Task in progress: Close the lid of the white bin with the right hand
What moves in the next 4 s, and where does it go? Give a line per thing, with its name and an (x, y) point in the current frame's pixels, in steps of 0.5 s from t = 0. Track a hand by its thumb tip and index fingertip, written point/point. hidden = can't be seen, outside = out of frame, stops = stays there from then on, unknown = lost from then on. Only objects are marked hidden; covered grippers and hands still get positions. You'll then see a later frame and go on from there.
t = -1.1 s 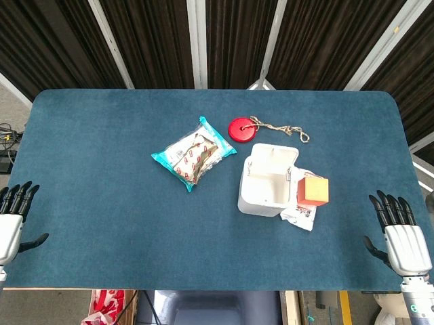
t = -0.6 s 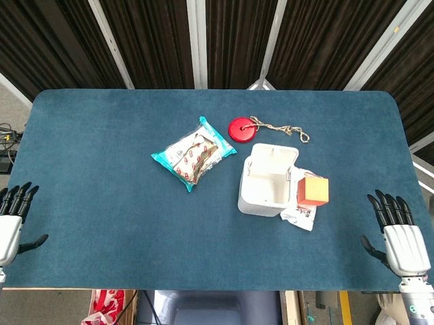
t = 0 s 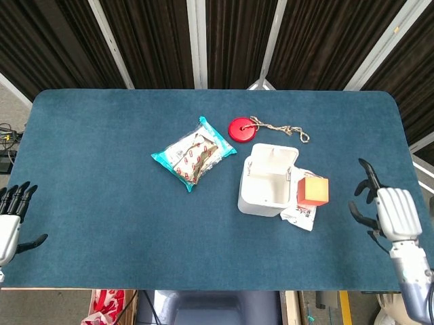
right robot hand: (351, 202)/(360, 159) (332, 173)/(330, 137) (305, 164)/(298, 136) (291, 175)/(281, 154) (287, 192)/(274, 172) (280, 213)/(268, 186) (280, 217)/(265, 195) (288, 211)/(276, 186) (319, 199)/(315, 156)

